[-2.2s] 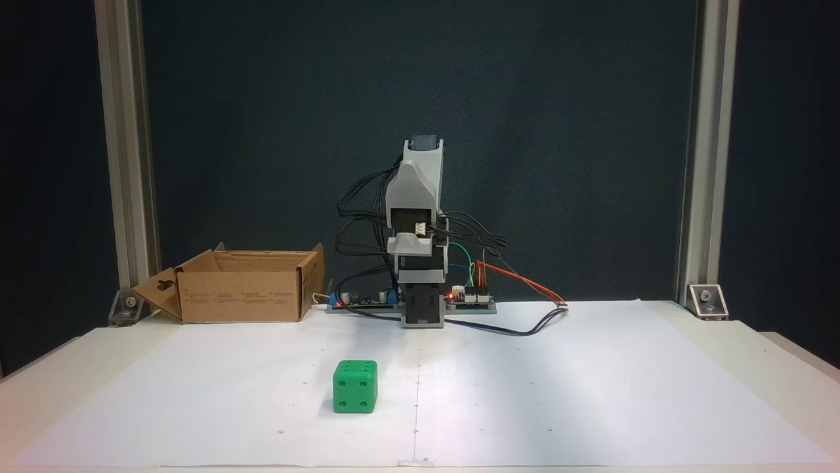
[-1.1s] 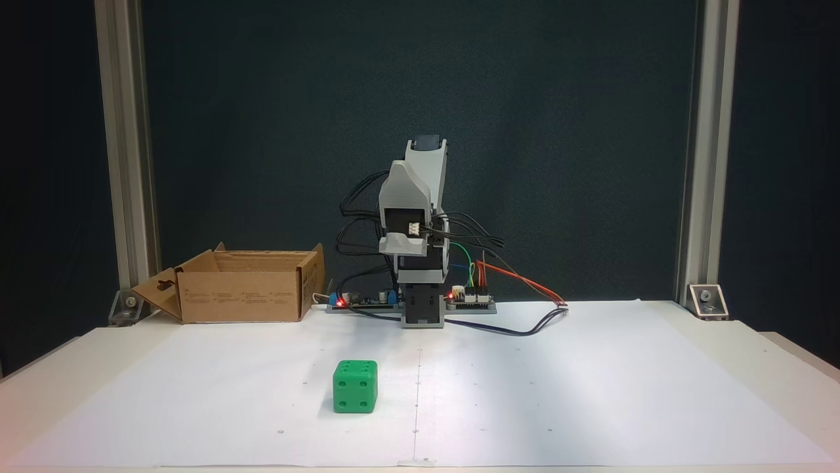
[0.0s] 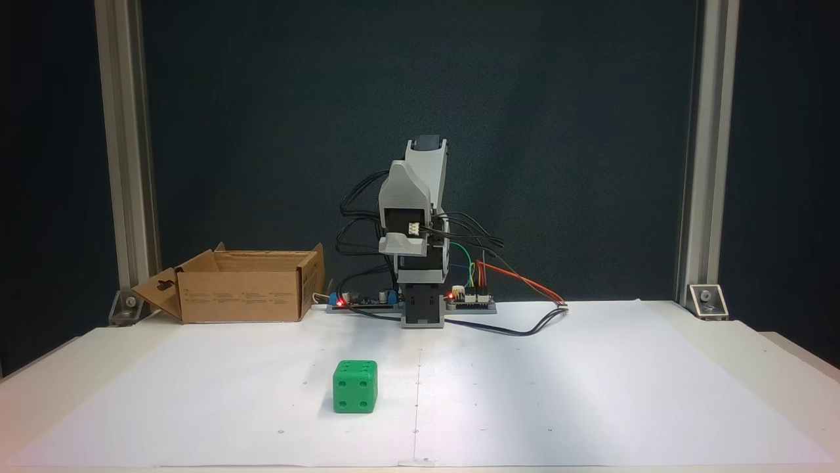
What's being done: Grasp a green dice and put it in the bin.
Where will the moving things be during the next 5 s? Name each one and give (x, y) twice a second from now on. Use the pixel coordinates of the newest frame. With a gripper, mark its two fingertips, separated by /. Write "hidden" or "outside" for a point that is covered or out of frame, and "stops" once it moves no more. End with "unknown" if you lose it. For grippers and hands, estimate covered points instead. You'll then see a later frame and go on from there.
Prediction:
grey robot gripper: (398, 163)/(396, 238) (399, 163)/(398, 238) (401, 210)/(405, 293) (402, 242)/(409, 294) (393, 268)/(405, 282) (361, 286)/(381, 289) (364, 318)/(375, 311) (355, 338)/(370, 326) (347, 358)/(365, 341) (341, 378)/(361, 356) (344, 393)/(361, 371)

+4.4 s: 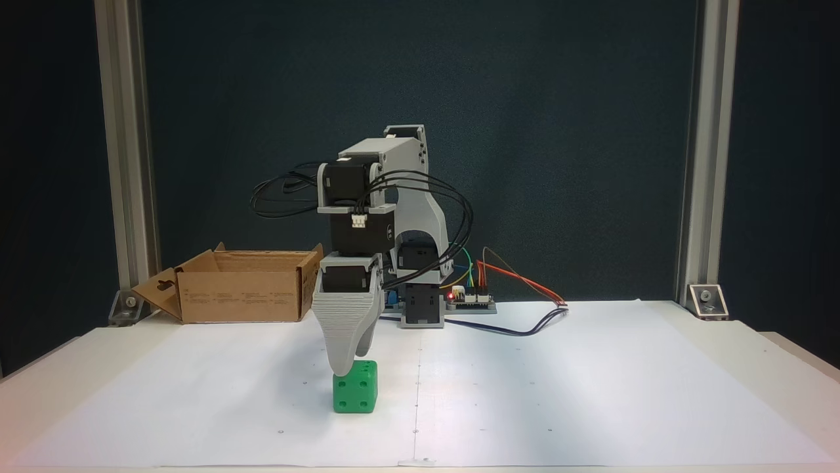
green dice: (354, 386) (354, 386) (354, 386) (354, 386) (354, 386) (361, 278) (316, 215) (275, 237) hidden hidden hidden
grey robot gripper: (340, 374)/(361, 353) (343, 390)/(361, 368) (346, 405)/(361, 383) (349, 418)/(361, 394) (350, 417)/(361, 394) (356, 298)/(367, 289) (297, 225)/(327, 229) (250, 245)/(290, 249) (236, 258)/(283, 262) (258, 237)/(305, 256) (340, 194)/(368, 242)

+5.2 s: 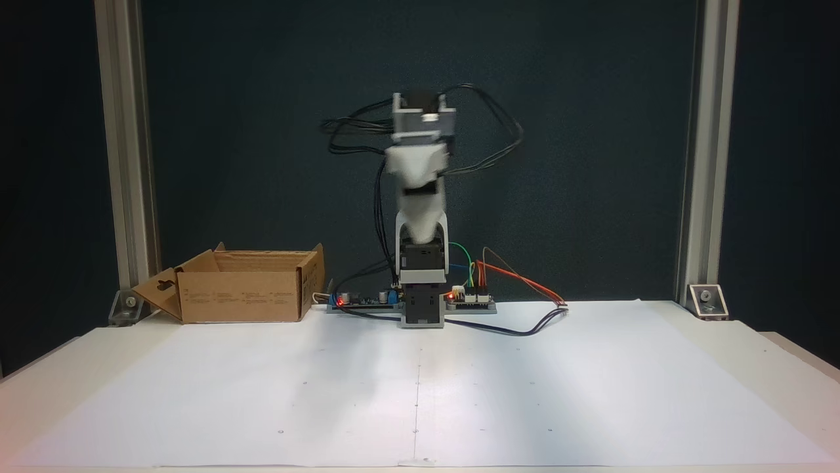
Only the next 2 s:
grey robot gripper: (415, 181)/(421, 240) (411, 264)/(413, 323) (402, 236)/(407, 313) (402, 200)/(407, 278) (403, 171)/(407, 250)

